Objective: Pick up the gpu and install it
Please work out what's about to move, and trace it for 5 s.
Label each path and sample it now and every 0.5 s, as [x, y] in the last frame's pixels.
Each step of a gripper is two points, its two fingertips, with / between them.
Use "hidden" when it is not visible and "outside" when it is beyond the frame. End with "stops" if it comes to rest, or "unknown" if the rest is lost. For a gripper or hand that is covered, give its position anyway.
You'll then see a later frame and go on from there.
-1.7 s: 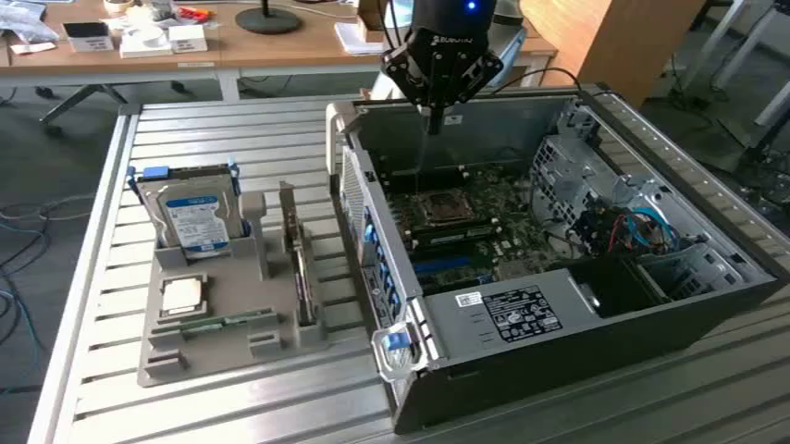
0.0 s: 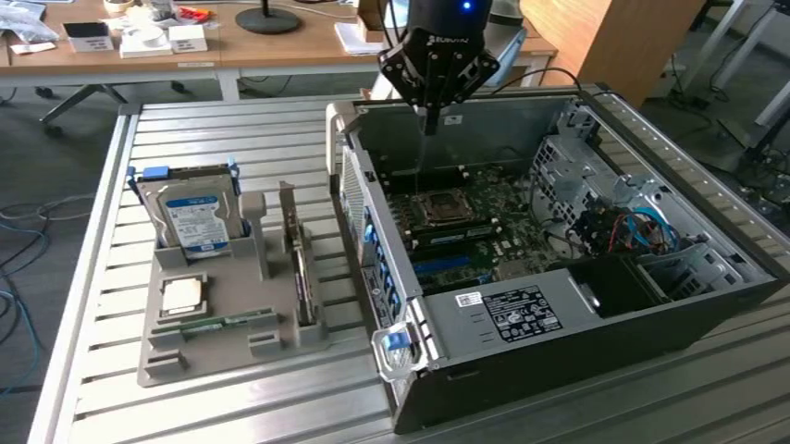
gripper: [425, 131]/[424, 131] [419, 131]/[419, 131] [412, 132]/[411, 132] [407, 133]/[406, 133] [402, 133]/[401, 133] [397, 134]/[397, 134] [392, 134]/[391, 134] [386, 135]/[385, 135] [381, 135]/[380, 135] [375, 136]/[374, 136] [370, 136]/[369, 136]

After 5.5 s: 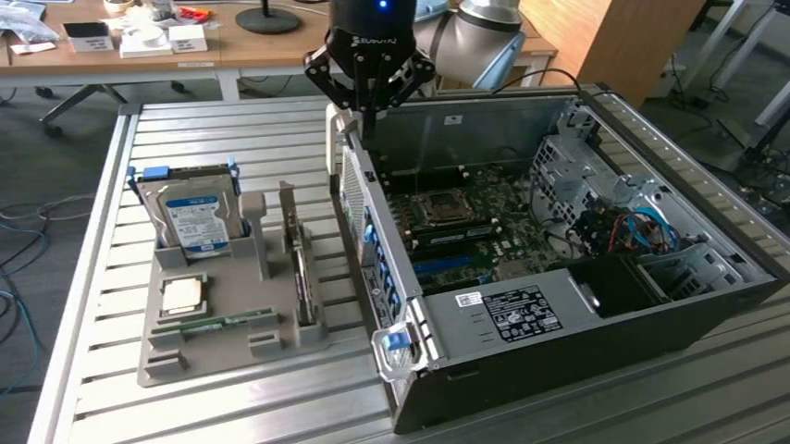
gripper: [364, 137]/[364, 137] [359, 137]/[359, 137] [355, 138]/[355, 138] [350, 138]/[350, 138] [345, 138]/[345, 138] [341, 139]/[340, 139] [335, 139]/[335, 139] [331, 140]/[330, 140] [327, 140]/[326, 140] [323, 141]/[322, 141] [317, 141]/[317, 141]

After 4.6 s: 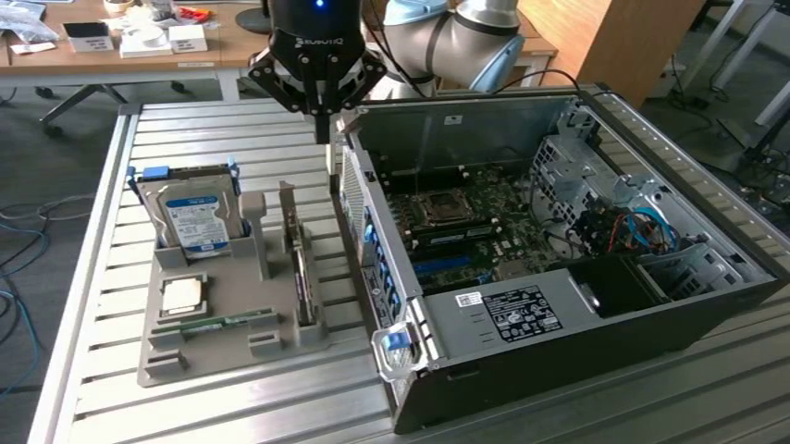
gripper: [322, 141]/[321, 141] [316, 141]/[316, 141] [306, 142]/[305, 142] [300, 143]/[300, 143] [296, 143]/[295, 143] [289, 144]/[289, 144] [286, 144]/[286, 144] [283, 147]/[282, 147] [281, 151]/[280, 151] stops

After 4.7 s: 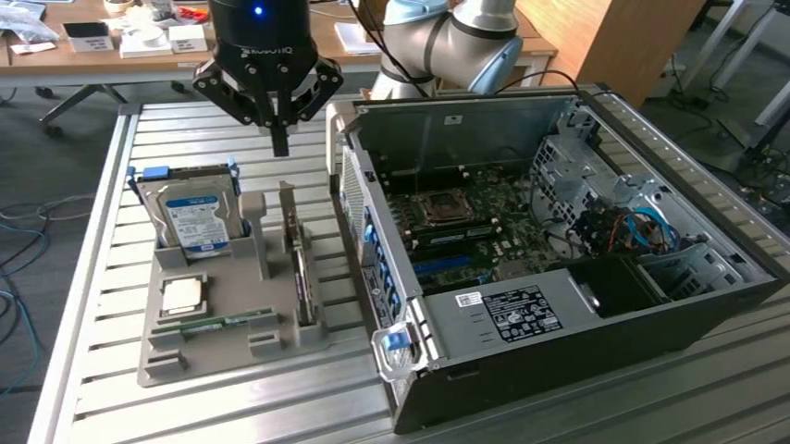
gripper: [281, 153]/[281, 154] [281, 154]/[281, 154] [282, 156]/[281, 156] [282, 159]/[282, 159] [283, 164]/[282, 164] [284, 169]/[283, 169] stops

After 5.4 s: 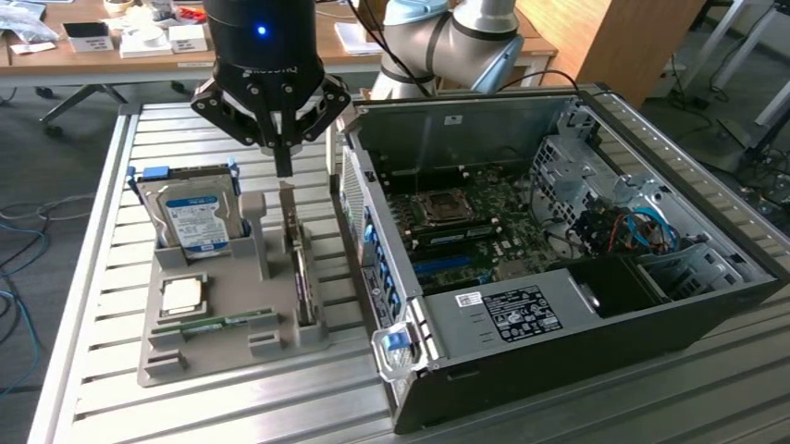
gripper: [285, 174]/[284, 174] [285, 179]/[285, 179] [285, 181]/[285, 181] [285, 181]/[285, 181] [286, 182]/[285, 182] [286, 184]/[285, 184] [286, 186]/[286, 186] [286, 188]/[286, 188] [286, 192]/[286, 192] stops

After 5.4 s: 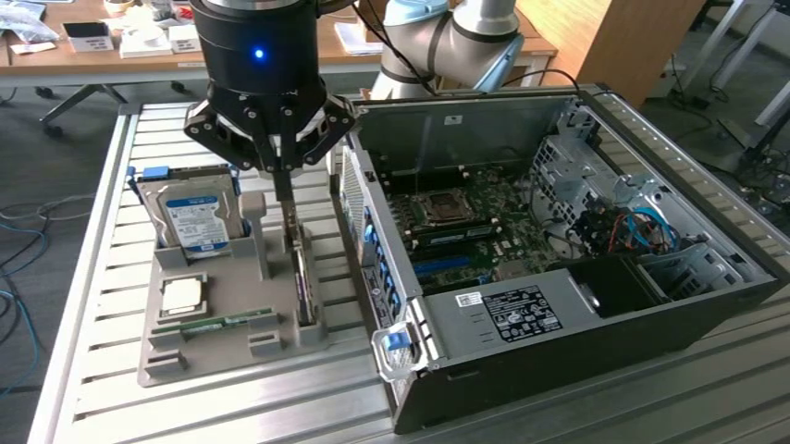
gripper: [285, 197]/[284, 197] [285, 198]/[284, 199] [285, 199]/[284, 199] [285, 199]/[284, 199] [285, 199]/[284, 199] [295, 198]/[274, 200] [302, 197]/[267, 200] [302, 197]/[267, 200] [302, 200]/[267, 204] [303, 205]/[268, 208] [303, 207]/[268, 210]

